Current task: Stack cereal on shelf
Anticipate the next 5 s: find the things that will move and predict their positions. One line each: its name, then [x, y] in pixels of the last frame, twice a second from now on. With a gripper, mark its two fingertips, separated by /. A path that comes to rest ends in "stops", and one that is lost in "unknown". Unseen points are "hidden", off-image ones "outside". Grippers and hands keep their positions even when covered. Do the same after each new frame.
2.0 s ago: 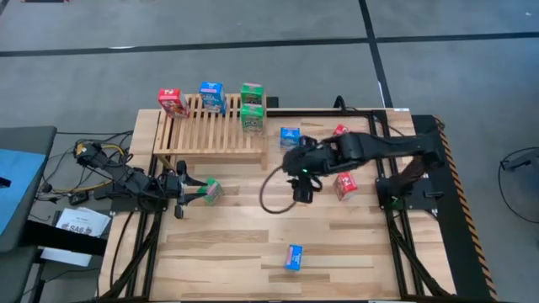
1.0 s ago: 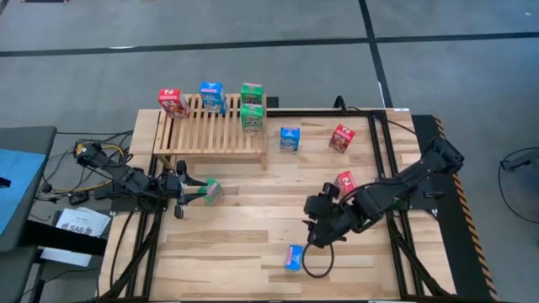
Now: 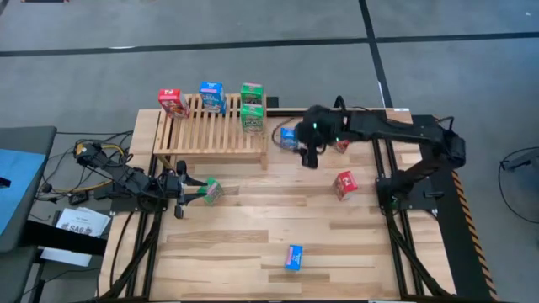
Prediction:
blue cereal box: [290, 139] [290, 139] [290, 139] [290, 139] [292, 141] [295, 142] [302, 144] [294, 171] [278, 181] [261, 190] [245, 200]
robot's right gripper: [293, 153]/[295, 139] [292, 139]/[294, 124] [290, 143]/[293, 126] [289, 142]/[293, 130] [289, 141]/[292, 133] [295, 143]/[299, 135] [302, 146]/[306, 137] [296, 171]/[298, 162] [279, 193]/[278, 182] [265, 201]/[265, 189] [253, 203]/[252, 191]

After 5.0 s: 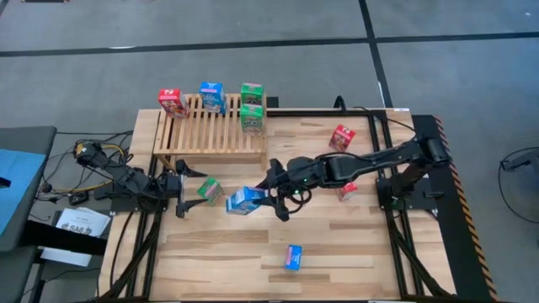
blue cereal box: [245, 200] [235, 196] [231, 194] stops
robot's left gripper: [207, 176]/[208, 199] [207, 175]/[208, 198] [207, 175]/[206, 196] [204, 172]/[201, 195] [212, 177]/[211, 200] [219, 183]/[219, 205] [224, 180]/[225, 204] [228, 179]/[228, 200] [228, 184]/[228, 195] stops
robot's right gripper: [253, 203]/[252, 191] [239, 201]/[239, 189] [238, 196]/[239, 185] [238, 195]/[239, 184] [237, 194]/[237, 183] [237, 194]/[238, 183] [237, 195]/[238, 183] [238, 195]/[239, 184] [238, 195]/[239, 184] [238, 195]/[239, 184] [238, 201]/[239, 184]

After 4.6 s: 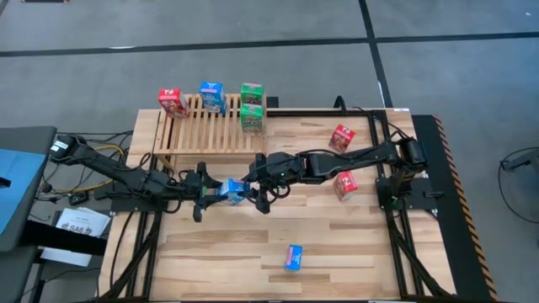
blue cereal box: [232, 191] [233, 190] [221, 162] [210, 132] [211, 119] [214, 115] [216, 114] [222, 120] stops
robot's left gripper: [228, 186]/[228, 196] [228, 188]/[227, 198] [212, 158]/[215, 168] [201, 129]/[207, 137] [204, 119]/[209, 126] [209, 115]/[213, 121] [209, 112]/[214, 118] [208, 111]/[215, 119] [209, 110]/[214, 119] [214, 103]/[220, 114] [214, 103]/[220, 113]
robot's right gripper: [238, 195]/[239, 184] [239, 199]/[240, 182] [256, 189]/[255, 170] [266, 200]/[262, 180] [266, 200]/[262, 180] [267, 201]/[263, 180] [267, 201]/[264, 181] [268, 202]/[265, 181] stops

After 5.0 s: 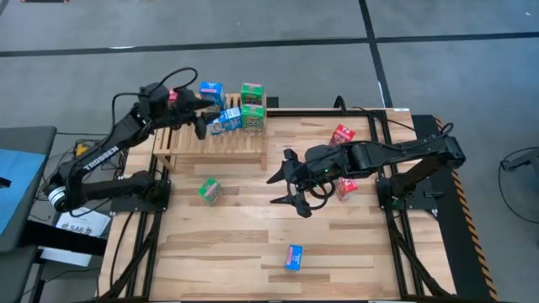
blue cereal box: [224, 121] [224, 121] [224, 121] [224, 120] [225, 118] [225, 117] [223, 117] [214, 117] [206, 123] [208, 131] [208, 137]
robot's left gripper: [214, 103]/[220, 113] [213, 102]/[220, 112] [214, 100]/[221, 110] [220, 104]/[227, 114] [219, 108]/[227, 118] [221, 112]/[229, 122] [222, 116]/[226, 122] [205, 110]/[211, 117] [197, 119]/[200, 126] [203, 129]/[206, 136] [204, 134]/[206, 142]
robot's right gripper: [271, 203]/[268, 183] [271, 203]/[268, 183] [273, 204]/[270, 184] [273, 204]/[270, 184] [273, 204]/[270, 184] [274, 204]/[271, 185] [274, 204]/[271, 185] [274, 204]/[272, 185] [276, 211]/[272, 191] [276, 210]/[272, 190] [261, 187]/[257, 165]

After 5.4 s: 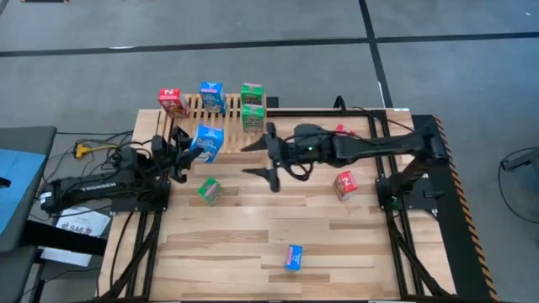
blue cereal box: [206, 143] [209, 147] [212, 151] [215, 154] [214, 155] [214, 157] [213, 149] [212, 134] [211, 124] stops
robot's left gripper: [203, 140]/[203, 148] [207, 146]/[206, 154] [211, 148]/[210, 157] [213, 152]/[212, 161] [215, 153]/[214, 162] [218, 155]/[216, 164] [215, 147]/[216, 157] [209, 130]/[214, 137] [206, 120]/[212, 127] stops
robot's right gripper: [243, 171]/[242, 150] [233, 171]/[233, 151] [232, 168]/[233, 148] [232, 169]/[233, 149] [232, 169]/[233, 149] [227, 168]/[228, 149] [235, 171]/[236, 151] [256, 181]/[254, 159] [266, 201]/[260, 178] stops

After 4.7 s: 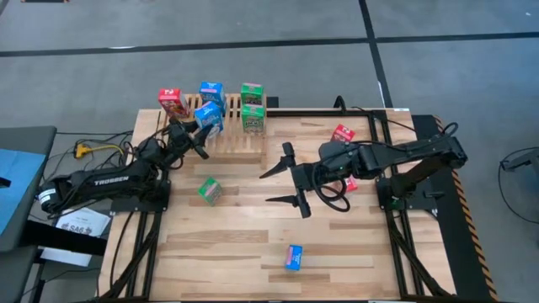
robot's left gripper: [206, 118]/[212, 124] [210, 120]/[216, 126] [209, 120]/[217, 127] [206, 118]/[214, 127] [198, 116]/[207, 125] [194, 117]/[200, 127] [199, 130]/[201, 144] [209, 146]/[207, 160] [210, 139]/[212, 150] [212, 138]/[216, 148] [208, 133]/[214, 141]

